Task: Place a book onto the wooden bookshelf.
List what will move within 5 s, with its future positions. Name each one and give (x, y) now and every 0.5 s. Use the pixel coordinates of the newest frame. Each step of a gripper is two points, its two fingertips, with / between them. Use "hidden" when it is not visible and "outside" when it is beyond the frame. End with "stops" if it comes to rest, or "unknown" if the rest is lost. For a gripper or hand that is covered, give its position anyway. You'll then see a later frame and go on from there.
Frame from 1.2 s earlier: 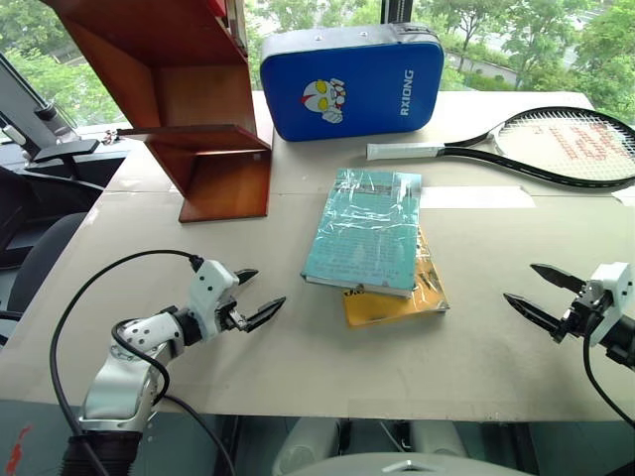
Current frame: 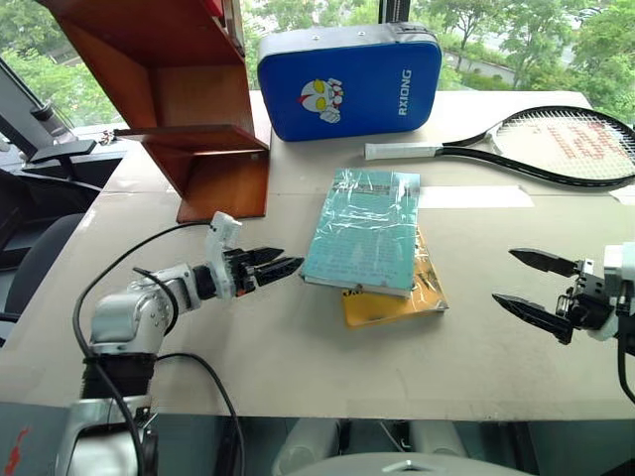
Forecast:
teal book: (365, 229) (386, 185) (411, 129) (451, 69) (298, 77) (200, 93) (183, 112) (182, 116) (194, 114) (194, 112) (185, 112)
left gripper: (305, 259)/(285, 251) (324, 224)/(315, 221) (341, 183)/(333, 179) (354, 119)/(349, 115) (227, 104)/(224, 98) (144, 100)/(140, 92) (114, 122)/(90, 90) (151, 154)/(90, 113) (281, 173)/(226, 149) (353, 141)/(312, 128) (332, 110)/(306, 105)
right gripper: (492, 295)/(508, 251) (490, 272)/(508, 227) (492, 246)/(512, 201) (488, 213)/(512, 169) (484, 174)/(505, 133) (480, 152)/(499, 114) (482, 155)/(500, 120) (481, 161)/(499, 126) (482, 164)/(502, 127) (489, 165)/(512, 126) (492, 163)/(515, 124)

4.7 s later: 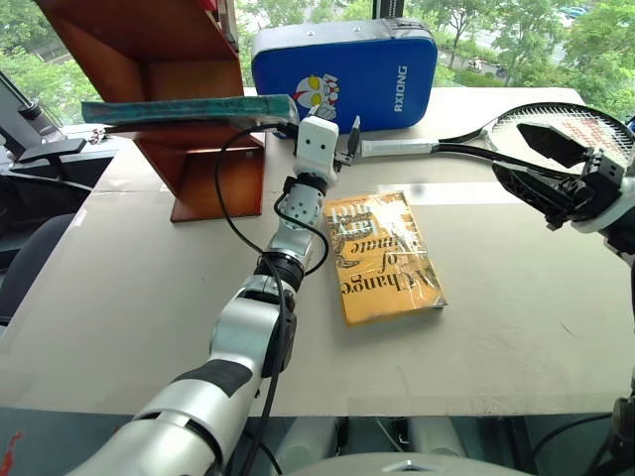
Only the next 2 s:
teal book: (190, 112) (182, 111) (175, 109) (176, 113) (181, 114)
left gripper: (358, 116)/(317, 106) (315, 106)/(299, 104) (293, 103)/(287, 104) (295, 163)/(283, 162) (295, 209)/(270, 204)
right gripper: (492, 166)/(517, 125) (492, 162)/(514, 123) (492, 167)/(509, 125) (489, 194)/(508, 157) (488, 224)/(509, 193)

